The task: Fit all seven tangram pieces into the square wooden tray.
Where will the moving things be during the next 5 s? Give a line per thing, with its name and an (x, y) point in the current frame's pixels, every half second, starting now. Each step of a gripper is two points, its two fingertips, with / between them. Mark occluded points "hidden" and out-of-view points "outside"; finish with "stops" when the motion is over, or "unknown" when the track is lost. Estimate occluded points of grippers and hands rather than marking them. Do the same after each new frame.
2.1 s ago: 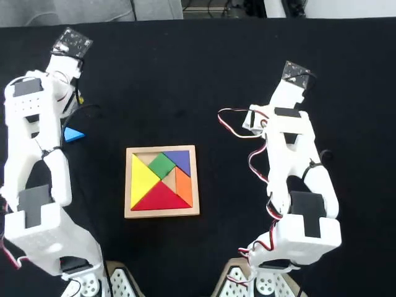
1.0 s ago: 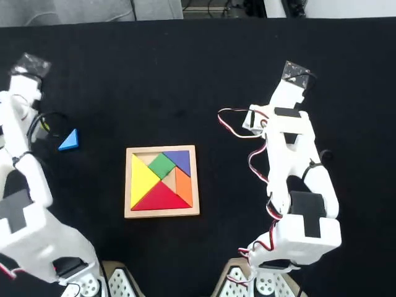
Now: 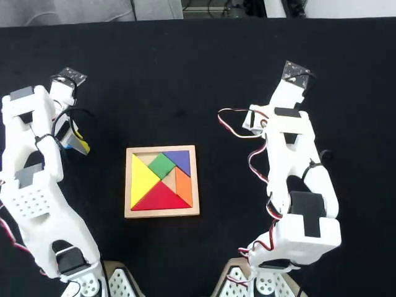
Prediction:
left gripper: (63, 140)/(87, 153) (64, 140)/(88, 153) (65, 139)/(89, 152) (66, 139)/(90, 152) (66, 139)/(87, 151) (67, 139)/(82, 148) (67, 139)/(81, 148) (67, 139)/(80, 148) (75, 136)/(88, 145) (113, 136)/(124, 147) (140, 150)/(148, 163)
right gripper: (277, 125)/(268, 122) (277, 125)/(268, 122) (277, 125)/(268, 122) (277, 125)/(268, 122) (277, 125)/(268, 122) (277, 125)/(268, 122) (277, 125)/(268, 122) (277, 125)/(268, 122) (278, 125)/(269, 122) (284, 126)/(275, 123) (286, 126)/(277, 123)

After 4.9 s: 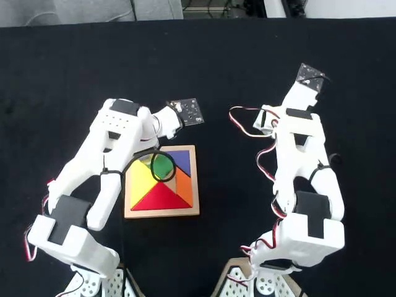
left gripper: (140, 149)/(148, 162) (142, 152)/(150, 166) (143, 154)/(151, 170) (144, 152)/(154, 168) (140, 144)/(151, 160) (134, 129)/(146, 144) (122, 149)/(134, 162) (126, 150)/(137, 163) (140, 149)/(153, 158) (154, 148)/(170, 153) (145, 147)/(161, 152)

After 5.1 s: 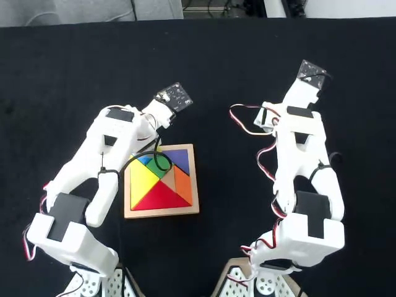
left gripper: (144, 147)/(159, 152) (125, 127)/(145, 131) (84, 103)/(116, 98) (63, 108)/(105, 105) (66, 127)/(101, 124) (76, 143)/(107, 140) (83, 166)/(113, 163) (90, 189)/(120, 186) (93, 199)/(123, 196) stops
right gripper: (287, 124)/(278, 121) (287, 124)/(278, 121) (287, 124)/(278, 121) (276, 97)/(268, 95) (260, 101)/(251, 101) (261, 133)/(253, 133) (262, 160)/(254, 160) (263, 187)/(255, 187) (264, 198)/(256, 198) stops

